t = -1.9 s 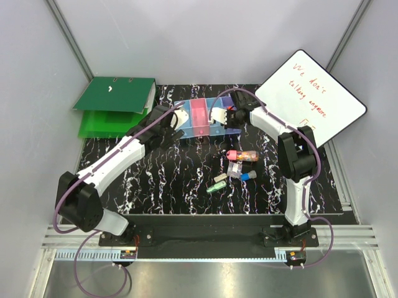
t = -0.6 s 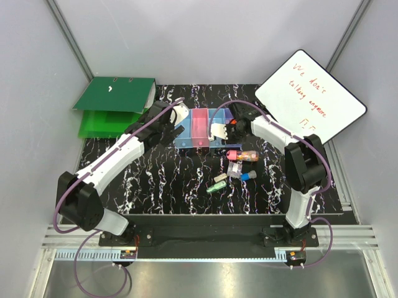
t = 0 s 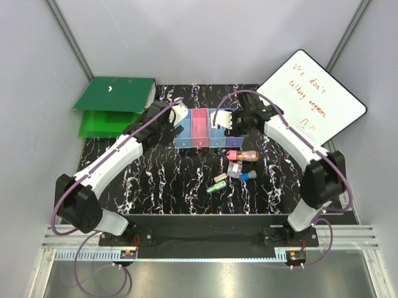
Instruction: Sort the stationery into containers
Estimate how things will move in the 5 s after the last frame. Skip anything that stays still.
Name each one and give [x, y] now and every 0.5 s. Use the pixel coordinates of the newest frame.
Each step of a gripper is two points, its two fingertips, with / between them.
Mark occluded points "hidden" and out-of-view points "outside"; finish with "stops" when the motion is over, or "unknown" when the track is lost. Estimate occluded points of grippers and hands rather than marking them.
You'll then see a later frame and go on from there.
clear pen tube with pink cap: [243, 156] [243, 156] [242, 155] [242, 153] [242, 153] [243, 155] [250, 145] [244, 134] [238, 126] [236, 124] [234, 123]
robot's left gripper: [148, 119]/[164, 134] [149, 118]/[165, 134] [149, 115]/[165, 132] [151, 113]/[166, 130] [151, 110]/[167, 127] [153, 109]/[168, 127] [173, 118]/[185, 137] [206, 125]/[209, 144] [222, 122]/[221, 137] [225, 120]/[225, 134] [229, 118]/[229, 131]
robot's right gripper: [236, 133]/[236, 122] [250, 158]/[250, 148] [251, 160]/[251, 151] [249, 158]/[250, 148] [249, 162]/[250, 151] [251, 165]/[252, 155] [254, 150]/[257, 139] [252, 139]/[255, 127] [248, 132]/[251, 121] [247, 131]/[250, 120] [244, 131]/[247, 119]

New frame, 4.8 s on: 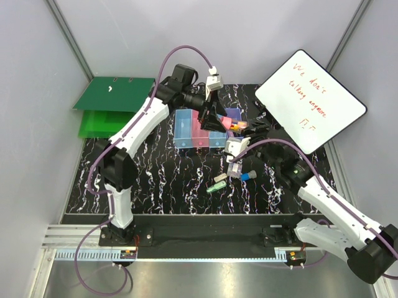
clear pen tube with pink cap: [235, 125] [234, 121] [233, 119] [233, 120] [229, 122] [213, 117] [195, 113] [182, 123] hidden hidden [183, 122]
robot's left gripper: [227, 116]/[227, 130] [231, 121]/[230, 130] [232, 121]/[232, 128] [232, 121]/[232, 128] [225, 126]/[226, 133] [206, 119]/[209, 126] [181, 116]/[184, 124] [166, 121]/[169, 129] [175, 119]/[176, 128] [176, 119]/[177, 127] [177, 113]/[179, 127]
robot's right gripper: [245, 132]/[248, 120] [244, 130]/[247, 118] [244, 128]/[248, 116] [244, 129]/[248, 115] [243, 129]/[250, 111] [245, 123]/[254, 106] [248, 125]/[258, 108] stops

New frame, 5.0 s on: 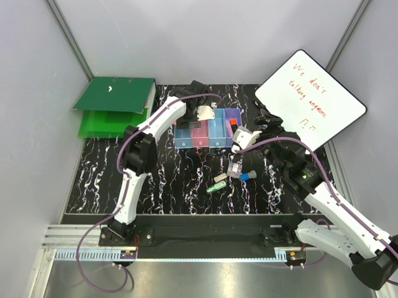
robot's left gripper: [177, 113]/[179, 127] [178, 108]/[180, 122] [180, 104]/[181, 119] [182, 91]/[187, 110] [166, 75]/[181, 94] [159, 113]/[173, 133] [158, 117]/[172, 137] [159, 117]/[172, 138] [160, 117]/[173, 138] [161, 118]/[174, 139] [162, 119]/[175, 139]
robot's right gripper: [250, 126]/[260, 110] [251, 126]/[261, 110] [251, 127]/[261, 110] [251, 128]/[261, 111] [249, 147]/[258, 129] [240, 173]/[241, 156] [237, 181]/[237, 165] [234, 179]/[234, 163] [238, 173]/[239, 162] [237, 172]/[238, 159] [237, 169]/[237, 161]

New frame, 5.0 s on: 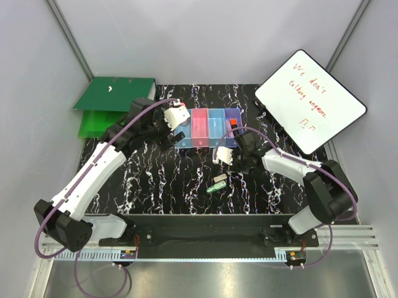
robot's left gripper: [162, 119]/[175, 139] [168, 123]/[180, 143] [193, 122]/[204, 137] [217, 116]/[224, 125] [227, 118]/[232, 128] [228, 121]/[232, 128] [229, 121]/[233, 127] [217, 119]/[223, 126] [199, 113]/[204, 125] [200, 111]/[199, 124] [199, 116]/[197, 128]
robot's right gripper: [237, 169]/[237, 161] [235, 160]/[237, 150] [241, 143]/[245, 133] [237, 136]/[241, 126] [235, 131]/[239, 121] [235, 129]/[240, 118] [234, 131]/[241, 115] [237, 131]/[246, 111] [243, 132]/[253, 112] stops

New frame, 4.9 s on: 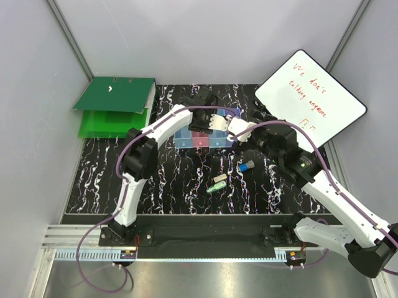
robot's left gripper: [199, 116]/[196, 128] [200, 114]/[197, 126] [200, 114]/[197, 126] [202, 108]/[198, 126] [198, 96]/[200, 117] [184, 118]/[195, 139] [187, 129]/[197, 150] [188, 130]/[198, 151] [188, 128]/[198, 149] [187, 125]/[197, 146] [185, 125]/[196, 146]
robot's right gripper: [243, 132]/[255, 113] [244, 133]/[255, 114] [244, 133]/[255, 114] [244, 133]/[255, 113] [245, 136]/[256, 116] [252, 176]/[252, 156] [252, 178]/[250, 161] [255, 172]/[254, 156] [252, 170]/[251, 157] [250, 167]/[249, 160] [248, 166]/[248, 159]

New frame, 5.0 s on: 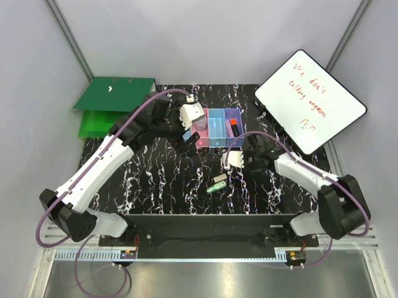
small blue and grey cylinder: hidden [237, 144] [233, 136] [230, 133] [230, 133] [229, 130] [229, 127] hidden hidden hidden hidden
robot's left gripper: [185, 125]/[196, 146] [187, 131]/[198, 150] [204, 127]/[214, 143] [220, 116]/[228, 131] [222, 118]/[229, 133] [224, 123]/[231, 137] [226, 123]/[232, 136] [228, 120]/[234, 131] [235, 126]/[237, 130] [234, 127]/[236, 132] [230, 123]/[234, 132]
robot's right gripper: [248, 166]/[248, 159] [242, 150]/[245, 143] [234, 139]/[238, 133] [231, 142]/[235, 135] [233, 142]/[237, 135] [232, 139]/[236, 132] [233, 135]/[238, 128] stops

